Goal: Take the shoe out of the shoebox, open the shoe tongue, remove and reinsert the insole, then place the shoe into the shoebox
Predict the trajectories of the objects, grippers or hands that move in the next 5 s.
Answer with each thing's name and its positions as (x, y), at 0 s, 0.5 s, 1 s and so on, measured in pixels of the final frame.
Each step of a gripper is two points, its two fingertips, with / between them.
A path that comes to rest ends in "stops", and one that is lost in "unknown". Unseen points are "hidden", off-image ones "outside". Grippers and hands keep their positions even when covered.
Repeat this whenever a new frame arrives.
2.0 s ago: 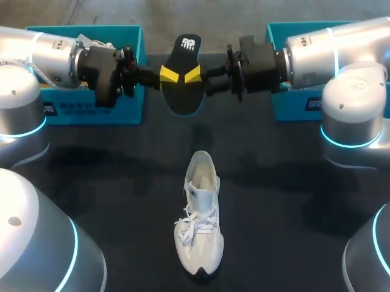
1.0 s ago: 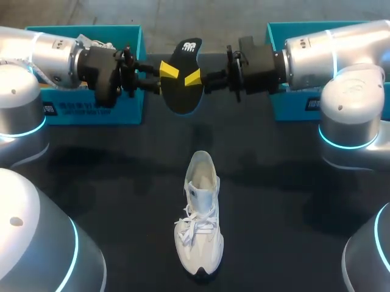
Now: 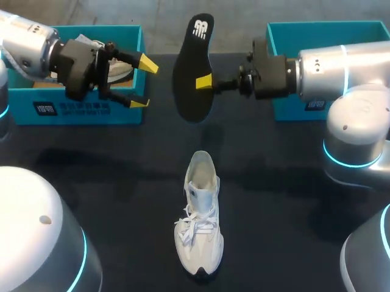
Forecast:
black insole with white logo: (193, 71) (196, 74) (199, 78) (200, 79) (203, 88) (204, 94) (205, 105) (206, 104) (210, 117) (208, 122) (206, 127)
robot's left gripper: (155, 71)/(147, 101) (148, 75)/(137, 107) (148, 75)/(137, 107) (148, 78)/(136, 110) (150, 88)/(134, 120) (156, 101)/(137, 130) (160, 107)/(142, 136) (164, 109)/(145, 137) (177, 121)/(157, 147) (181, 125)/(161, 150) (183, 134)/(164, 160)
robot's right gripper: (197, 85)/(197, 86) (199, 93)/(199, 93) (203, 95)/(203, 95) (203, 95)/(203, 95) (205, 108)/(206, 108) (207, 115)/(207, 115) (207, 124)/(208, 123) (208, 123)/(208, 123) (211, 137)/(211, 136) (209, 143)/(210, 143) (207, 148)/(207, 148)

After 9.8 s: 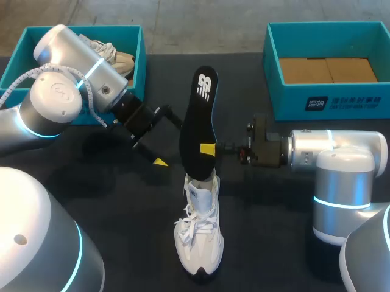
black insole with white logo: (199, 127) (197, 127) (195, 128) (194, 128) (197, 129) (199, 130) (202, 133) (203, 135) (203, 137) (203, 141) (203, 144)
robot's right gripper: (201, 148)/(201, 147) (196, 149)/(196, 148) (194, 150)/(194, 149) (197, 150)/(197, 150) (198, 150)/(199, 150) (201, 151)/(201, 151) (204, 153)/(204, 152) (204, 155)/(204, 155) (204, 157)/(204, 157) (204, 161)/(204, 161) (204, 164)/(204, 164)

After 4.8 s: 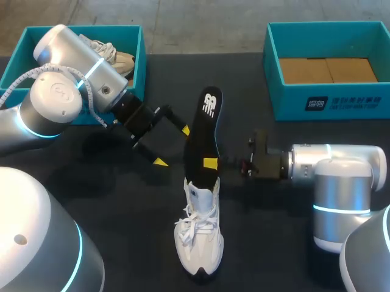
black insole with white logo: (203, 143) (203, 146) (203, 149) (203, 152) (202, 157) (202, 160) (201, 162) (201, 162) (201, 161) (200, 160) (200, 158)
robot's right gripper: (204, 163)/(204, 162) (204, 167)/(205, 167) (204, 169)/(205, 169) (204, 173)/(204, 173) (203, 179)/(203, 179) (203, 182)/(203, 182) (202, 184)/(203, 184) (202, 184)/(202, 184) (202, 182)/(202, 182) (202, 181)/(202, 180) (202, 179)/(203, 178)

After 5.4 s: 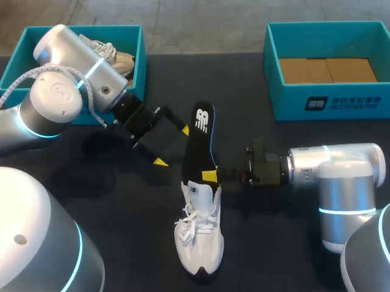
black insole with white logo: (200, 157) (200, 156) (200, 156) (199, 156) (199, 158) (200, 162) (200, 167) (200, 173) (199, 175) stops
robot's right gripper: (202, 176)/(203, 174) (201, 168)/(202, 166) (201, 162)/(202, 160) (200, 162)/(200, 161) (201, 166)/(201, 166) (202, 169)/(202, 169) (201, 174)/(201, 174) (202, 181)/(202, 181) stops

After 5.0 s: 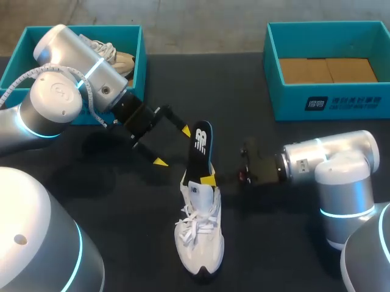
black insole with white logo: (199, 176) (199, 176) (200, 176) (200, 175) (200, 176) (199, 178) (200, 182) (200, 186) (200, 189) (200, 194) (199, 196)
robot's right gripper: (201, 183)/(201, 182) (201, 177)/(202, 176) (201, 167)/(201, 166) (201, 160)/(202, 159) (201, 162)/(201, 162) (199, 164)/(200, 164) (201, 168)/(201, 168) (201, 172)/(201, 172) (201, 176)/(201, 176) (200, 181)/(200, 181) (200, 185)/(200, 185)

